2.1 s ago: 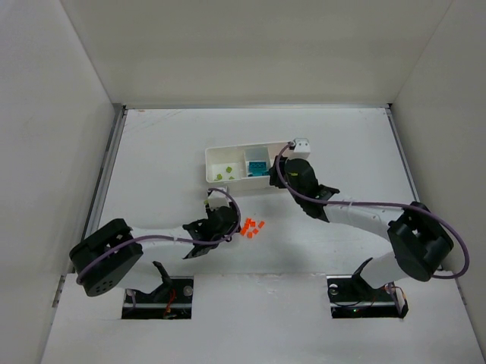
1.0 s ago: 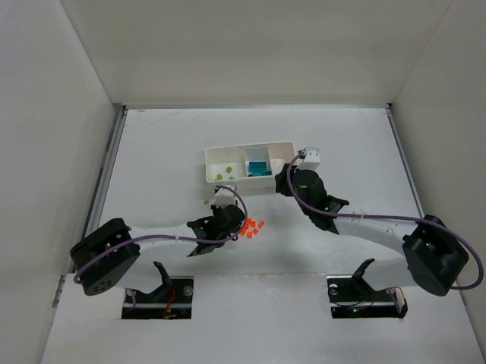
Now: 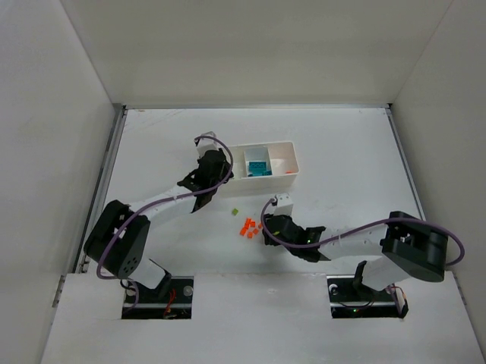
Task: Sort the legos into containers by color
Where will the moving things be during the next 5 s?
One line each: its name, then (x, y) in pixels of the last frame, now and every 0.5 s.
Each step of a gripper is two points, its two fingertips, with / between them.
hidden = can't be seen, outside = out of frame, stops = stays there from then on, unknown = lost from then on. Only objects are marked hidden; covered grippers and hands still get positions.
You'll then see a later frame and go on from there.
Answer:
green lego: (235, 212) (235, 212) (235, 212) (235, 212) hidden hidden hidden hidden hidden hidden (236, 171)
orange lego: (261, 224) hidden hidden hidden hidden hidden hidden (282, 172) stops
robot's left gripper: (224, 166)/(229, 165) (224, 174)/(235, 172) (215, 200)/(226, 200) (223, 214)/(233, 214) (227, 216)/(238, 216) (226, 215)/(238, 216) (232, 211)/(241, 211) (233, 207)/(238, 207) (227, 176)/(231, 175) (221, 168)/(230, 166) (212, 175)/(222, 173)
robot's right gripper: (263, 231)/(273, 228) (258, 227)/(268, 224) (258, 224)/(264, 222) (262, 213)/(267, 212) (284, 167)/(290, 167) (282, 162)/(294, 162) (273, 180)/(283, 179) (268, 214)/(275, 213) (263, 233)/(268, 232) (252, 243)/(261, 239) (243, 240)/(252, 236)

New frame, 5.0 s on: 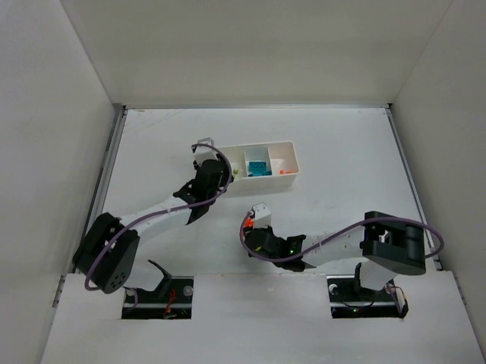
orange lego: hidden hidden hidden (274, 184) hidden hidden (276, 162) stops
robot's left gripper: (217, 169)/(228, 167) (197, 196)/(207, 194) (195, 204)/(206, 201) (198, 205)/(209, 202) (200, 203)/(209, 200) (202, 199)/(209, 197) (205, 201)/(209, 199) (211, 188)/(216, 187) (218, 166)/(222, 164) (217, 163)/(228, 160) (210, 180)/(222, 177)
robot's right gripper: (245, 241)/(254, 237) (244, 235)/(251, 233) (252, 231)/(256, 230) (282, 174)/(285, 175) (278, 156)/(290, 156) (266, 178)/(277, 177) (271, 179)/(281, 179) (261, 206)/(269, 205) (254, 230)/(262, 227) stops

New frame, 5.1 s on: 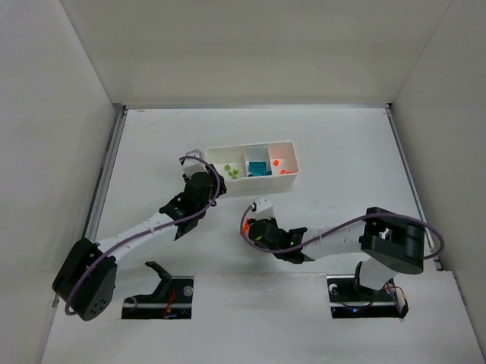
orange lego: (243, 231) (243, 231) (243, 231) (243, 231) hidden hidden hidden hidden hidden hidden (283, 161)
robot's left gripper: (210, 180)/(222, 177) (205, 192)/(217, 190) (208, 205)/(221, 203) (228, 219)/(241, 220) (233, 226)/(245, 228) (237, 228)/(247, 230) (245, 228)/(249, 230) (255, 201)/(260, 202) (275, 165)/(281, 165) (269, 161)/(278, 162) (224, 187)/(233, 186)
robot's right gripper: (254, 232)/(262, 228) (251, 232)/(255, 229) (257, 233)/(260, 232) (276, 193)/(279, 192) (286, 162)/(290, 162) (281, 158)/(290, 158) (282, 183)/(290, 183) (285, 209)/(292, 210) (278, 220)/(285, 220) (271, 228)/(279, 227) (254, 227)/(262, 225)

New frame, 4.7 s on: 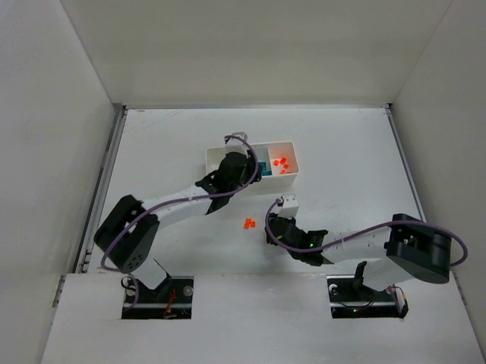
orange lego: (253, 224) hidden hidden hidden hidden hidden hidden (288, 171) stops
robot's left gripper: (252, 167)/(261, 167) (217, 195)/(226, 194) (214, 209)/(224, 208) (226, 221)/(237, 223) (235, 228)/(246, 230) (238, 226)/(249, 228) (245, 223)/(252, 225) (244, 224)/(249, 224) (255, 193)/(259, 193) (275, 164)/(283, 164) (255, 157)/(267, 155)
robot's right gripper: (266, 227)/(274, 226) (250, 226)/(258, 223) (252, 222)/(256, 221) (278, 184)/(281, 184) (281, 158)/(291, 158) (269, 166)/(280, 165) (278, 185)/(288, 185) (282, 198)/(292, 199) (278, 218)/(287, 218) (273, 228)/(282, 228) (261, 228)/(272, 227)

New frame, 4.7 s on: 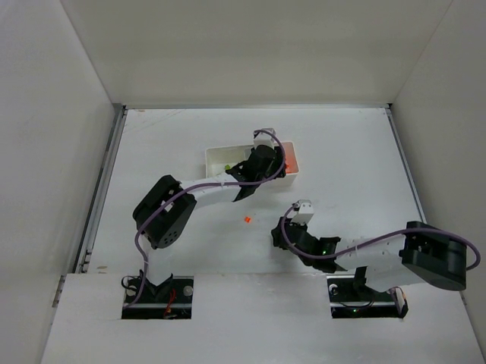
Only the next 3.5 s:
orange lego: (248, 220) hidden hidden hidden hidden hidden hidden (281, 172)
robot's left gripper: (273, 165)/(285, 165) (237, 153)/(249, 150) (199, 173)/(211, 168) (194, 189)/(205, 185) (191, 195)/(202, 190) (188, 202)/(202, 195) (180, 207)/(201, 195) (179, 209)/(201, 197)
robot's right gripper: (272, 231)/(282, 231) (256, 226)/(267, 225) (243, 222)/(254, 220) (239, 220)/(246, 219) (250, 220)/(253, 220) (282, 166)/(285, 166) (280, 153)/(293, 154) (311, 181)/(326, 186)

